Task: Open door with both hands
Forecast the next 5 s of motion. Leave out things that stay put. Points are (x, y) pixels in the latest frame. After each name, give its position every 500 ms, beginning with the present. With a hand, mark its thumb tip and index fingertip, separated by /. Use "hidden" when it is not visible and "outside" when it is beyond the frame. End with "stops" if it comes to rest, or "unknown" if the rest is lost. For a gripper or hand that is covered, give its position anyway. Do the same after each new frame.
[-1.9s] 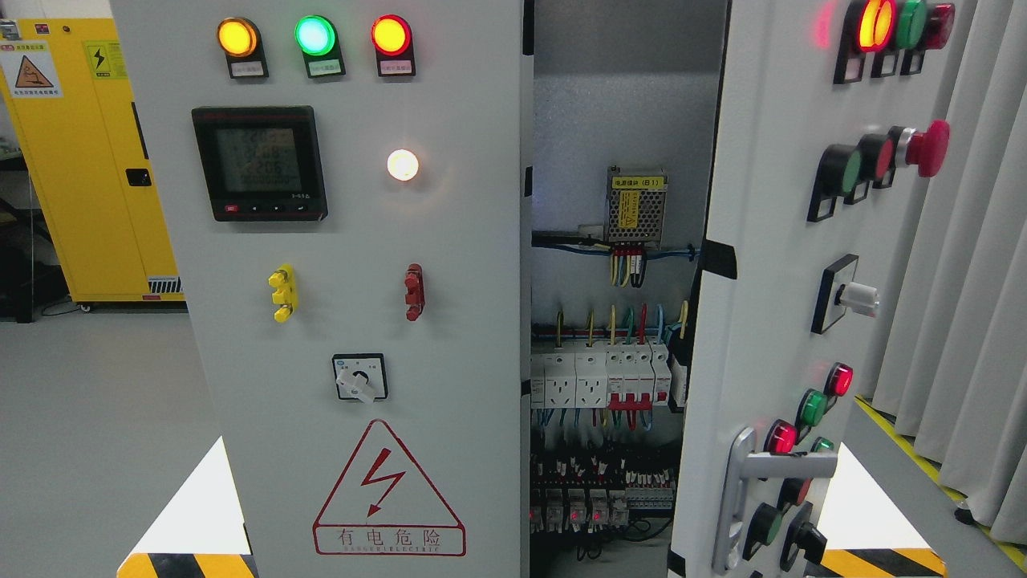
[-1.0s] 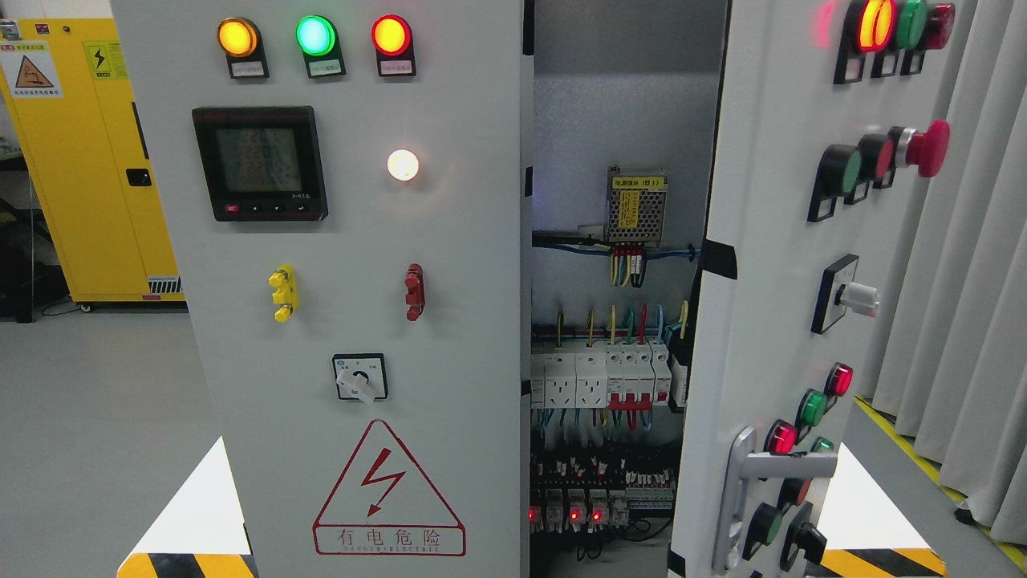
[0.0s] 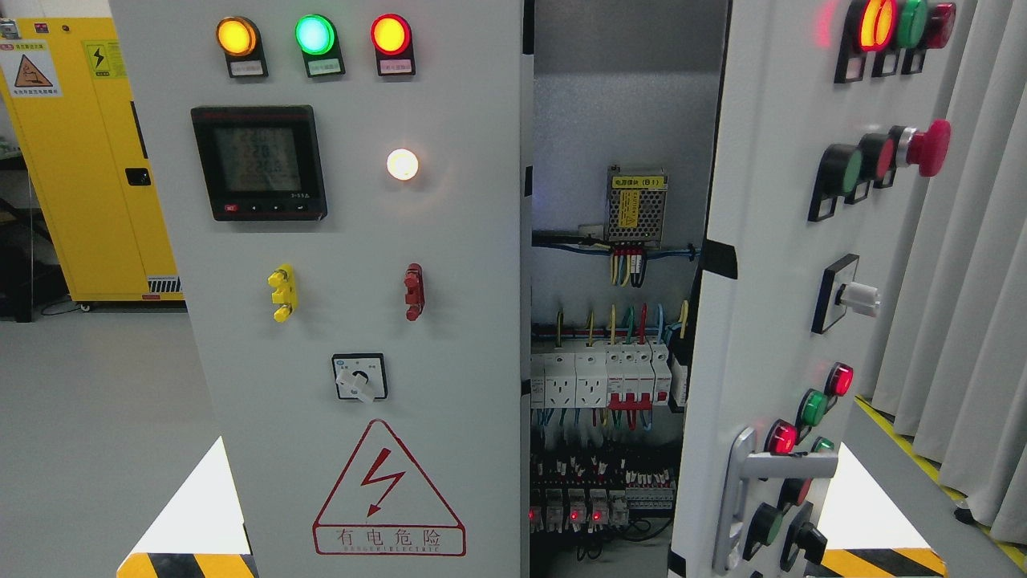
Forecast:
grey cabinet door with push buttons and handle: (810, 281) (810, 281) (810, 281) (810, 281) (810, 281) (810, 281) (810, 281) (810, 281) (810, 281) (845, 284) (891, 290)
left robot hand: outside outside outside (350, 523)/(433, 509) (372, 423)/(482, 409) (410, 327)/(542, 321) (484, 271)/(617, 279) (574, 266)/(688, 278) (663, 262)/(760, 276) (717, 266)/(812, 278) (774, 274)/(868, 284)

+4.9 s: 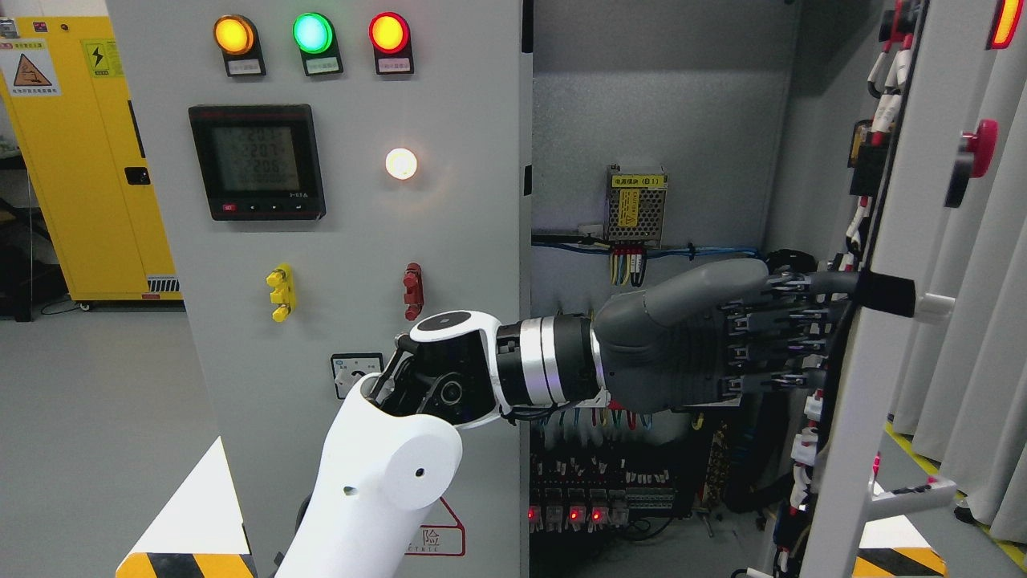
grey cabinet door with push buttons and handle: (886, 289) (913, 296) (936, 303) (944, 307) (949, 310) stops
left robot hand: (764, 271)/(858, 283) (820, 285)/(909, 292) (878, 292)/(963, 297) (955, 280)/(1011, 281) (1006, 291)/(1025, 292) (1025, 315)/(1025, 320) (1025, 321)/(1025, 328) (984, 322)/(1011, 325) (842, 387)/(907, 381) (650, 531)/(703, 517) outside

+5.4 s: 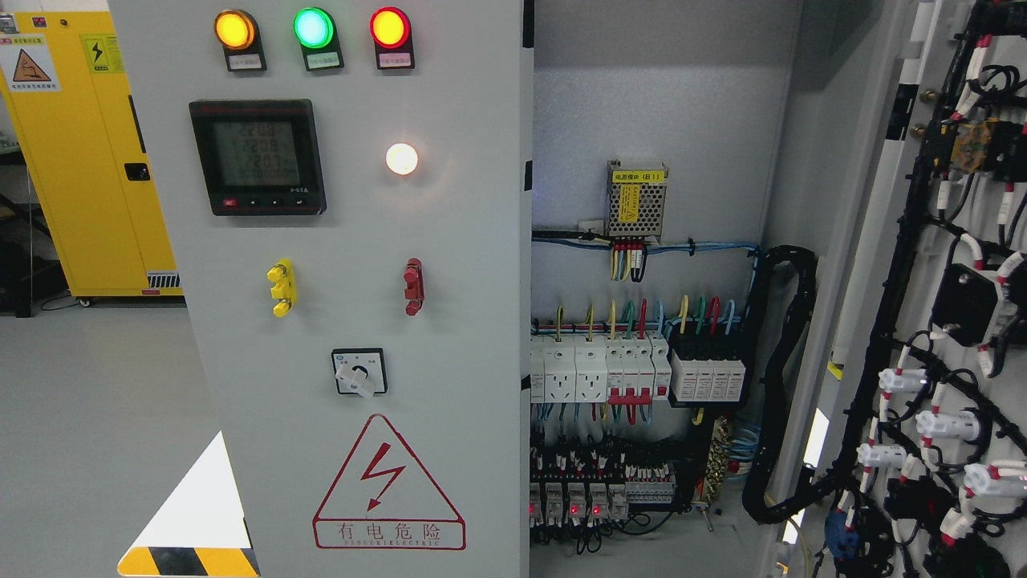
right robot hand: outside outside outside outside outside outside outside outside (583, 575)/(609, 508) (563, 547)/(592, 442) (541, 483)/(576, 383)

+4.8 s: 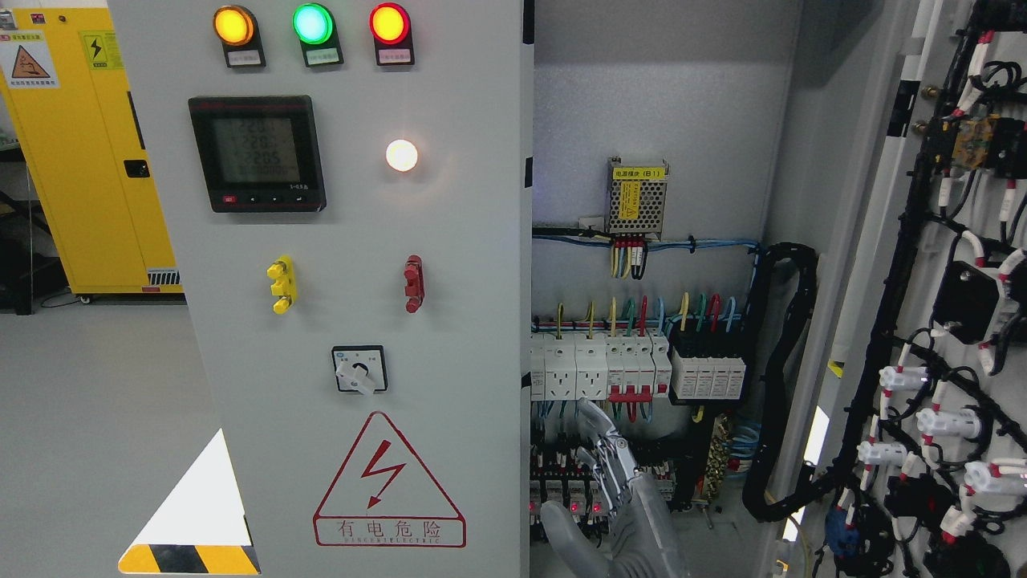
right robot hand: (549, 507)/(583, 405) (530, 445)/(565, 350) (528, 389)/(563, 310) (531, 359)/(563, 298) (529, 345)/(555, 291) (521, 335)/(538, 277) (525, 320)/(527, 269) (526, 313)/(519, 265) (527, 308)/(514, 263) (529, 305)/(509, 262) (531, 305)/(503, 262)

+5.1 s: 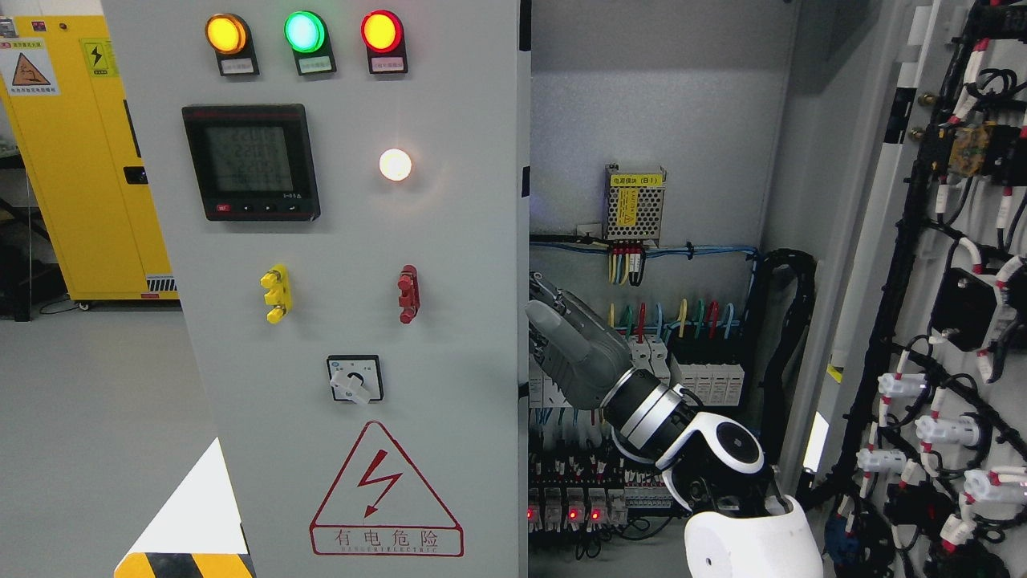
grey cabinet door with meter and warning sign: (348, 276) (350, 276) (350, 276) (350, 277) (341, 278) (216, 283) (117, 299) (100, 308) stops
right robot hand: (531, 305)/(502, 262) (533, 302)/(502, 262) (534, 297)/(501, 260) (537, 292)/(500, 259) (539, 291)/(498, 258) (544, 306)/(483, 261) (510, 385)/(439, 328) (434, 469)/(359, 422) (347, 529)/(266, 504) (276, 576)/(191, 572) outside

